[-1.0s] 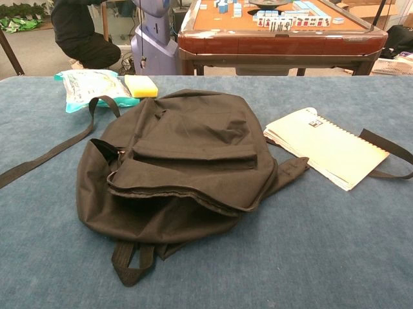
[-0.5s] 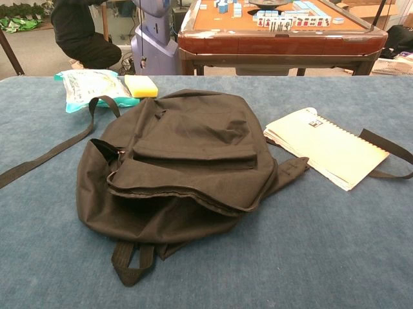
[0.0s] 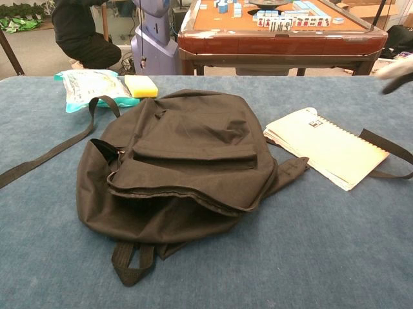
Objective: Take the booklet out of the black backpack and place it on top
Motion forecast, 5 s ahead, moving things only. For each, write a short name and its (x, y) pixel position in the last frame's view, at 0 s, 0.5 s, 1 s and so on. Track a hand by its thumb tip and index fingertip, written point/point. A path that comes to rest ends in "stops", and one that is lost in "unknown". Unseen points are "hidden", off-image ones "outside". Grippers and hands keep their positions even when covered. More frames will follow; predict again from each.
black backpack: (177, 171) (177, 171) (177, 171) (177, 171) (177, 170) (178, 152) (179, 144) (178, 148) (179, 147) (179, 138) (178, 133)
white and yellow booklet: hidden hidden hidden (171, 153) (171, 153) (171, 153) (171, 153) (171, 153) (170, 149) (168, 139) (165, 133)
left robot hand: outside outside outside outside outside (48, 134)/(78, 79) (128, 156)/(160, 110) (166, 181)/(198, 142) (162, 188)/(198, 149) (148, 179)/(183, 143) (141, 171)/(172, 138)
right robot hand: (412, 132)/(376, 75) (268, 191)/(226, 123) (212, 214)/(173, 139) (198, 174)/(171, 126) (196, 127)/(189, 105) (216, 76)/(215, 61) (222, 53)/(223, 42) (221, 64)/(222, 52) (221, 72)/(222, 60) stops

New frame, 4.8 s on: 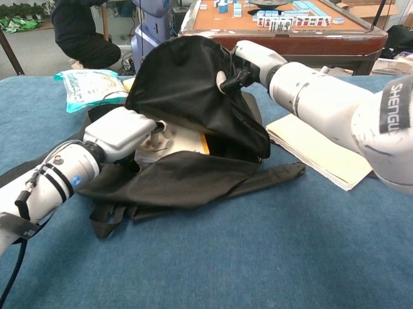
black backpack: (177, 133) (179, 133) (182, 130) (184, 129) (186, 128) (184, 126) (180, 130) (177, 139) (178, 143) stops
white and yellow booklet: (165, 133) (166, 134) (169, 131) (173, 127) (172, 121) (169, 116) (143, 95) (62, 40) (42, 25) (102, 71) (143, 111)
left robot hand: (139, 171)/(169, 137) (143, 171)/(176, 138) (146, 165)/(172, 131) (150, 157)/(172, 127) (155, 141)/(163, 126) (151, 123)/(153, 114) (116, 84)/(115, 68) outside (55, 1)/(55, 0) (100, 55)/(104, 44) (101, 104)/(112, 63)
right robot hand: (220, 72)/(222, 60) (223, 70)/(225, 57) (224, 68)/(227, 56) (226, 70)/(228, 58) (229, 67)/(232, 55) (238, 62)/(241, 51) (240, 70)/(243, 58) (222, 102)/(217, 79) (241, 100)/(221, 67) (304, 65)/(279, 30) (357, 57)/(334, 19)

